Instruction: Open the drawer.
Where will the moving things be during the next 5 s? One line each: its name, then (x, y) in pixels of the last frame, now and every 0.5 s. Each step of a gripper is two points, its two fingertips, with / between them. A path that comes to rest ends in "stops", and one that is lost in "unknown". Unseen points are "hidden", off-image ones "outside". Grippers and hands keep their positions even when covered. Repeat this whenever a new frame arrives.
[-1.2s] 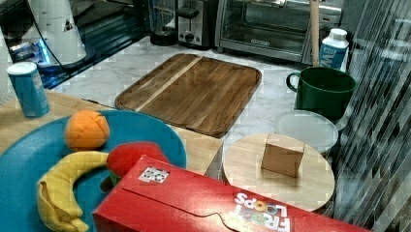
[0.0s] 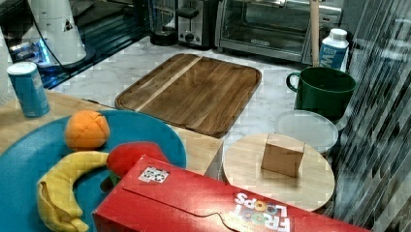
black two-finger gripper: outside outside (159, 38)/(189, 31) (157, 49)/(189, 41) (159, 74)/(188, 64) (160, 97)/(187, 86) (152, 106)/(180, 96) (145, 115)/(173, 106) (139, 124)/(166, 115) (133, 131)/(162, 124) (134, 131)/(164, 125)

